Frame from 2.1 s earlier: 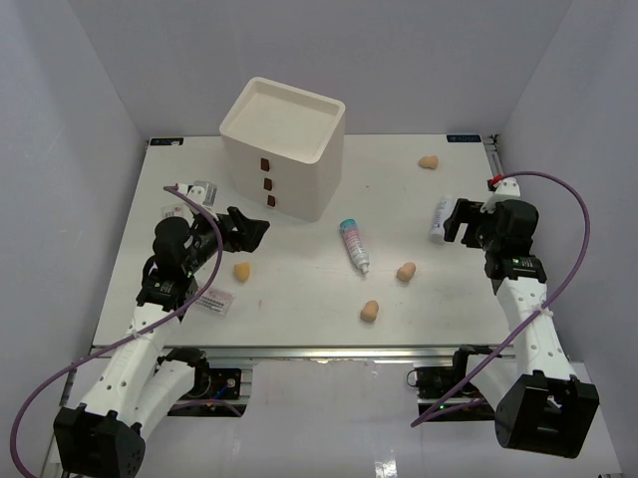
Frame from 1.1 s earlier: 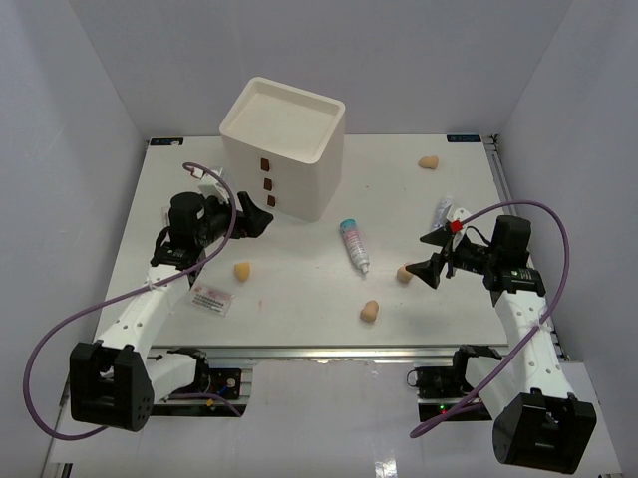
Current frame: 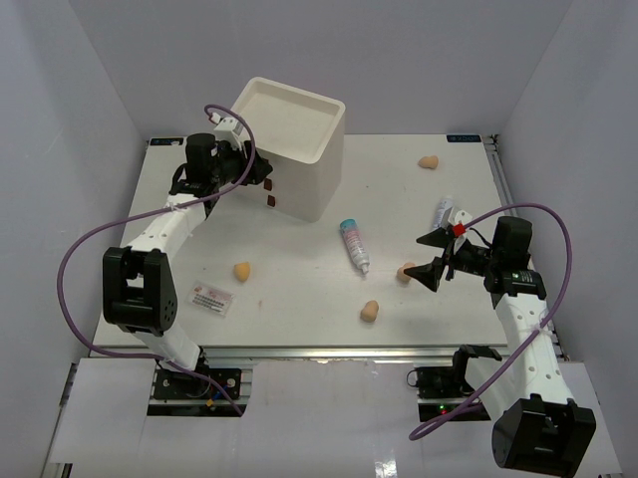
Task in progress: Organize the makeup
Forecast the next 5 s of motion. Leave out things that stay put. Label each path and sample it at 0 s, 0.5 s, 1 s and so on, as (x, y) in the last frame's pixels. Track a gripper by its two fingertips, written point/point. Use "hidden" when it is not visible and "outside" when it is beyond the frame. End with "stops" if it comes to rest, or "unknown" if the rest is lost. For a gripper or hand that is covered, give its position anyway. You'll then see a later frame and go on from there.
white drawer with brown tab: (269, 162) (269, 163) (265, 171) (258, 181) stops
beige makeup sponge: (406, 272) (406, 272) (406, 272) (406, 272) (406, 272) (406, 272) (405, 271) (384, 251) (326, 201) (275, 181) (270, 195)
robot's left gripper: (256, 165)/(271, 167) (266, 166)/(267, 166) (255, 184)/(256, 184) (240, 207)/(253, 207) (229, 207)/(256, 209) (226, 225)/(253, 231) (225, 228)/(252, 235) (224, 227)/(252, 234) (224, 228)/(252, 235) (223, 229)/(251, 235) (230, 235)/(251, 237)
robot's right gripper: (403, 269)/(416, 240) (403, 269)/(416, 240) (404, 268)/(416, 240) (404, 268)/(416, 240) (401, 286)/(407, 252) (410, 282)/(407, 260) (404, 280)/(402, 269) (394, 244)/(394, 244) (304, 192)/(304, 191) (275, 182)/(281, 172) (281, 197)/(290, 171)

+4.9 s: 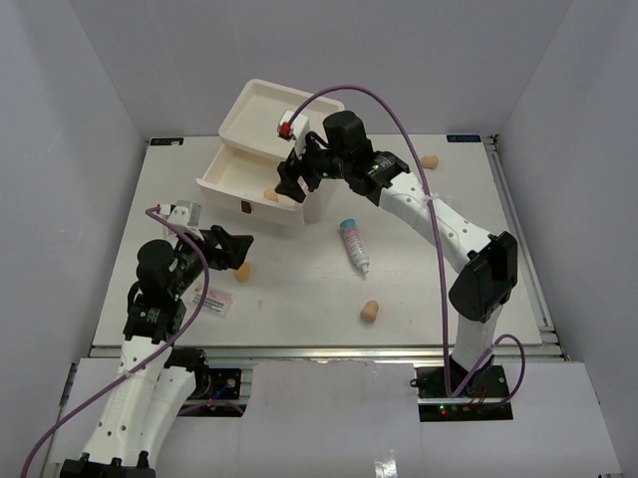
orange makeup sponge: (241, 271) (241, 271) (241, 271) (241, 270) (245, 258) (263, 233) (272, 189) (277, 185) (282, 187) stops
beige makeup sponge: (370, 311) (370, 311) (370, 311) (370, 311) (370, 311) (370, 311) (370, 311) (370, 311) (369, 311) (357, 292) (333, 248)
robot's left gripper: (226, 231)/(252, 236) (234, 261)/(252, 256) (229, 277)/(248, 269) (233, 270)/(245, 265) (239, 263)/(242, 262) (262, 243)/(264, 242) (268, 181)/(270, 180) (252, 181)/(272, 176) (233, 193)/(261, 200) (220, 229)/(250, 238) (217, 233)/(247, 241)
robot's right gripper: (275, 190)/(287, 166) (353, 227)/(357, 198) (388, 245)/(394, 220) (389, 249)/(394, 223) (390, 249)/(395, 222) (391, 249)/(396, 222) (391, 249)/(396, 223) (391, 251)/(396, 223) (366, 298)/(359, 270) (372, 326)/(361, 310) (362, 305)/(360, 303)

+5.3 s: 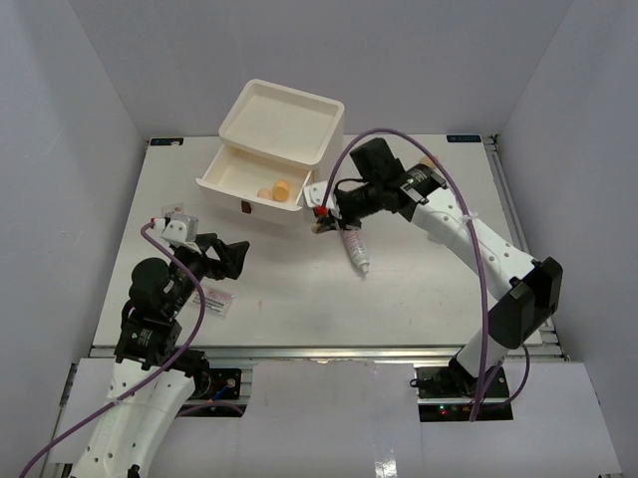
beige makeup sponge: (320, 225) (305, 212) (289, 197) stops
tan gourd-shaped makeup sponge: (429, 162) (429, 162) (429, 162) hidden (429, 162) (429, 162) (429, 162) (411, 165) (356, 170) (303, 180) (269, 184)
robot's right gripper: (316, 231)/(316, 228) (275, 178)/(277, 173) (279, 174)/(289, 157) (383, 119)/(400, 111) (417, 159)/(434, 164) (437, 155)/(453, 162) (429, 162)/(438, 167) (432, 164)/(432, 164) (407, 152)/(408, 152) (307, 174)/(308, 173) (277, 182)/(283, 171)

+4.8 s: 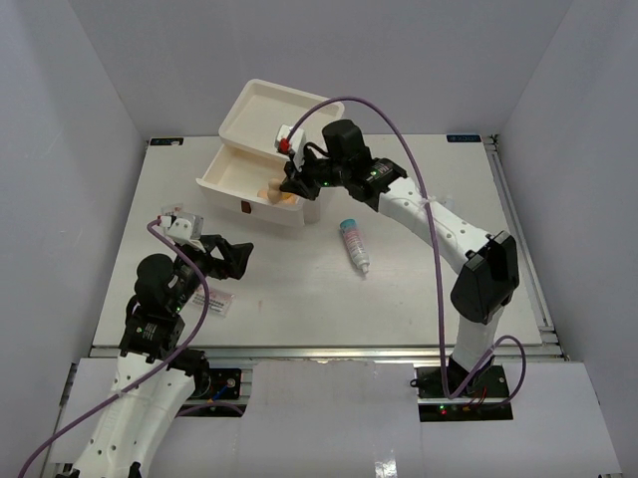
white drawer organizer: (284, 150) (284, 150) (284, 150) (285, 150) (286, 146) (288, 141) stops
white drawer with brown tab: (258, 181) (258, 181) (258, 181) (259, 180) (261, 176) (265, 167) (273, 155) (276, 150) stops
beige makeup sponge: (264, 195) (266, 195) (266, 195) (266, 194) (269, 189) (275, 178) hidden hidden hidden hidden hidden
orange makeup sponge: (285, 191) (281, 185) (284, 187) (286, 188) (288, 183) (292, 173) (300, 155) hidden hidden hidden hidden
beige makeup sponge: (289, 199) (289, 199) (289, 199) (289, 198) (291, 193) (294, 183) (306, 163) hidden hidden hidden hidden
tan gourd-shaped makeup sponge: (275, 190) (261, 176) (233, 175) (226, 174) (229, 169) (237, 159) (252, 142) hidden hidden hidden hidden
robot's left gripper: (221, 235)/(251, 243) (223, 235)/(252, 243) (253, 255)/(268, 252) (253, 242)/(258, 237) (248, 219)/(254, 212) (247, 205)/(255, 196) (253, 180)/(261, 170) (266, 161)/(274, 151) (264, 167)/(275, 157) (268, 184)/(284, 182) (267, 176)/(286, 179)
robot's right gripper: (282, 187)/(282, 186) (277, 177)/(286, 161) (326, 175)/(329, 165) (378, 202)/(379, 200) (389, 200)/(390, 198) (393, 201)/(394, 199) (395, 201)/(396, 200) (398, 200)/(399, 198) stops

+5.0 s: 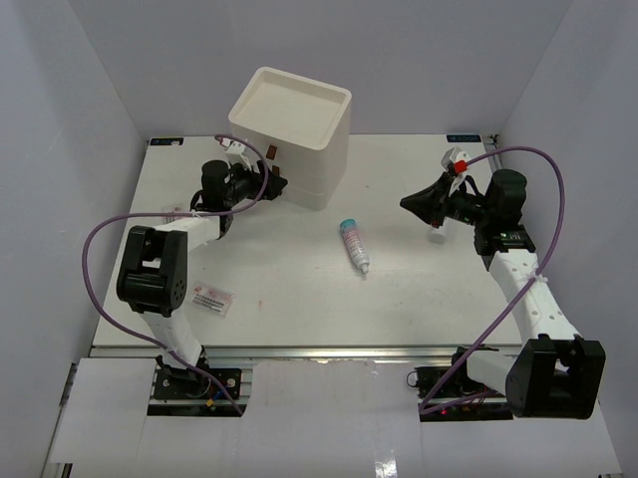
white drawer with brown tab: (279, 172) (279, 172) (279, 172) (277, 176) (271, 185) stops
pink and teal bottle: (355, 246) (355, 246) (355, 246) (355, 246) (355, 246) (355, 246) (355, 246) (356, 246) (358, 244) (356, 247) (338, 237)
robot's left gripper: (267, 177)/(286, 180) (268, 170)/(282, 173) (274, 170)/(279, 171) (271, 178)/(273, 178) (258, 200)/(260, 200) (244, 200)/(266, 198) (234, 206)/(259, 211) (228, 229)/(256, 235) (225, 229)/(253, 234) stops
robot's right gripper: (400, 201)/(401, 200) (406, 199)/(407, 198) (407, 198)/(408, 197) (408, 200)/(409, 198) (409, 199)/(410, 198) (409, 199)/(410, 197) (367, 228)/(372, 218) (341, 247)/(359, 232) (350, 244)/(366, 235) (350, 248)/(361, 239) (335, 247)/(338, 231)

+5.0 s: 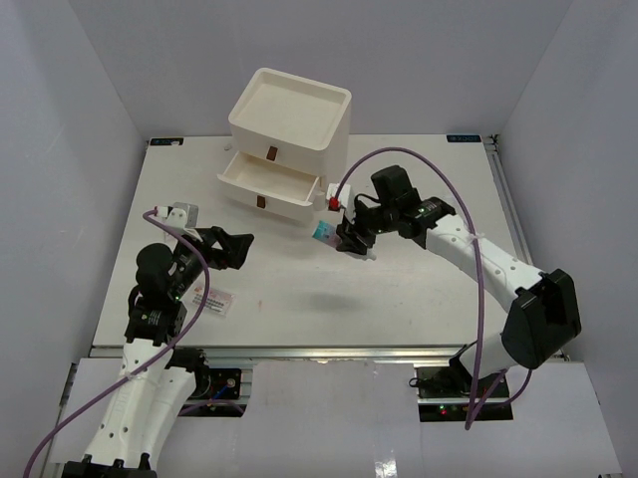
pink and teal bottle: (343, 242) (273, 166) (276, 188) stops
white cosmetic bottle: hidden (441, 219) (441, 219) (441, 219) (441, 219) (441, 219) (442, 219) (442, 219) (419, 205) (305, 195) (282, 184)
robot's right gripper: (335, 247)/(338, 231) (267, 175)/(271, 159) (268, 186)/(277, 160) (354, 190)/(366, 168) (428, 214)/(458, 218) (438, 218)/(463, 224) (437, 218)/(455, 223) (437, 220)/(450, 224) (407, 209)/(419, 208) (303, 204)/(305, 188) (283, 186)/(288, 172)

